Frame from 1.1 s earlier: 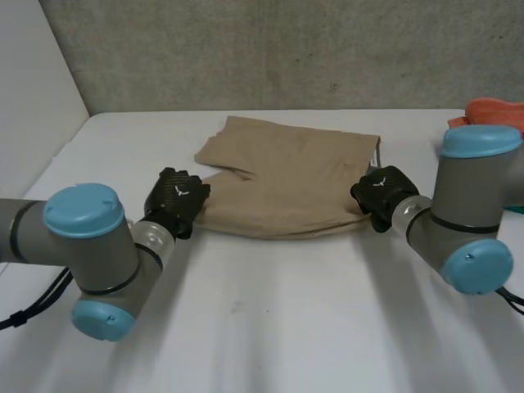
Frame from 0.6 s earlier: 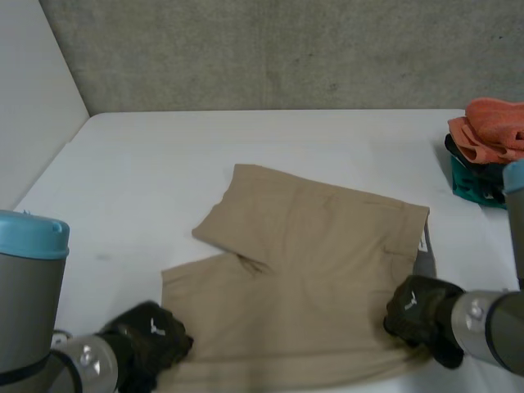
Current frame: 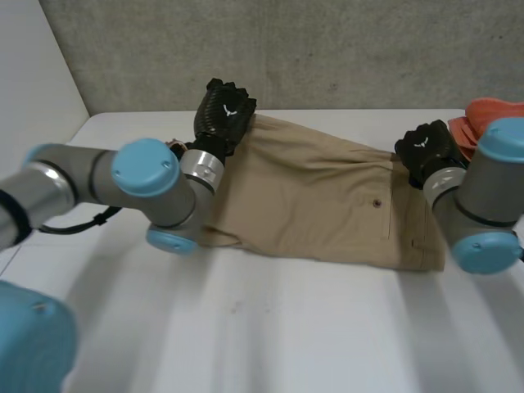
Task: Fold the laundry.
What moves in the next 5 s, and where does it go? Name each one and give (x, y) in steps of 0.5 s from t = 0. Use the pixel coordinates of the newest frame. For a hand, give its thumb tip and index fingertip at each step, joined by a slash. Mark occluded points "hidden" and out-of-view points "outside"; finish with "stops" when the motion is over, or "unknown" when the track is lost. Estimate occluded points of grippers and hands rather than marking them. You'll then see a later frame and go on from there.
tan shorts: (315, 201) (325, 215) (352, 227) (316, 237) (316, 237) (316, 237) (315, 235) (335, 212) (448, 138) (511, 101) (500, 120)
left robot hand: (248, 127)/(253, 109) (254, 168)/(281, 96) (247, 190)/(274, 111) (246, 179)/(270, 90) (309, 206)/(340, 131) (283, 249)/(301, 181) (296, 185)/(346, 92) (307, 215)/(367, 119) (316, 174)/(379, 56) (326, 138)/(386, 15) (336, 107)/(385, 4)
right robot hand: (405, 167)/(398, 152) (419, 192)/(403, 133) (474, 222)/(463, 204) (310, 265)/(251, 214) (368, 215)/(350, 144) (372, 267)/(347, 210) (350, 281)/(318, 216) (347, 233)/(333, 200) (427, 154)/(404, 138) (475, 106)/(446, 101) outside

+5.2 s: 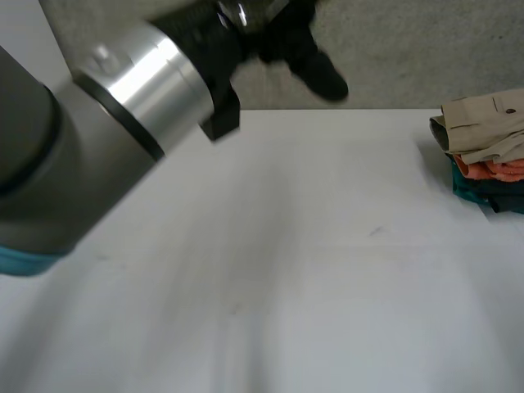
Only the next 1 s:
left robot hand: (341, 95)/(385, 0) (15, 218)/(34, 142) (15, 236)/(37, 166)

